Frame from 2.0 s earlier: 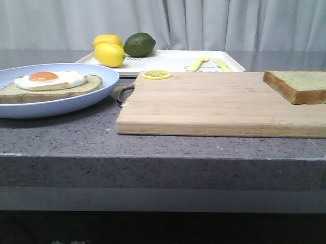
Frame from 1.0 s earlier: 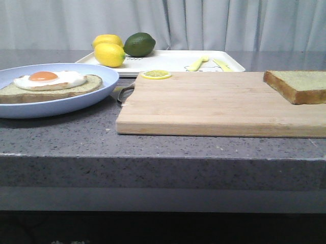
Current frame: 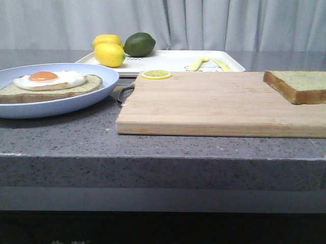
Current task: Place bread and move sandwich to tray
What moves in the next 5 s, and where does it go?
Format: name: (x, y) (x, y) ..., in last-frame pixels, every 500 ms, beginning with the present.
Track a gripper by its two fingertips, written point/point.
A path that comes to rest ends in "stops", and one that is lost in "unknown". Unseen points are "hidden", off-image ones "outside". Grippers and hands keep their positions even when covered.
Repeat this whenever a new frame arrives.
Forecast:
plain bread slice: (306, 86) (306, 86) (306, 86) (306, 86) (306, 86) (306, 86) (306, 86) (306, 86) (306, 74) (244, 25) hidden

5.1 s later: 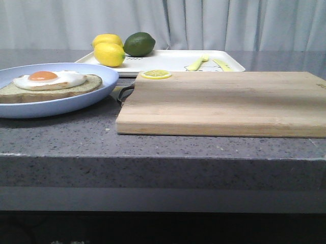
plain bread slice: hidden hidden (37, 35) (42, 49) (47, 63) (51, 68) stops
right gripper: outside outside (60, 21)/(69, 32) (63, 31)/(77, 50) (66, 41)/(85, 69) (119, 20)/(142, 39) outside outside outside outside outside

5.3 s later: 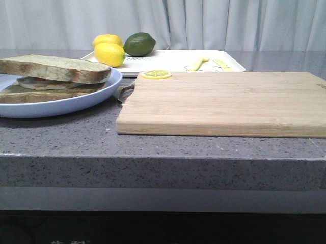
plain bread slice: (53, 69) (59, 61) (89, 28) (97, 38) (104, 36) (120, 36) (132, 42) (135, 44) stops
blue plate: (50, 91) (58, 81) (81, 49) (91, 56) (98, 52) (114, 52) (124, 58) stops
toast with fried egg: (51, 88) (56, 82) (86, 46) (96, 52) (104, 49) (118, 50) (128, 55) stops
green lime: (140, 45) (140, 45) hidden (140, 44) (141, 45) (145, 44) (148, 43) stops
yellow lemon: (110, 55) (110, 55) hidden hidden hidden (106, 42) stops
left gripper: outside (2, 64)/(0, 75) (38, 45)/(30, 53) (49, 55)/(41, 63) (59, 55)/(53, 62) (75, 56)/(71, 63) (85, 53)/(75, 63) (87, 47)/(69, 60) outside outside outside

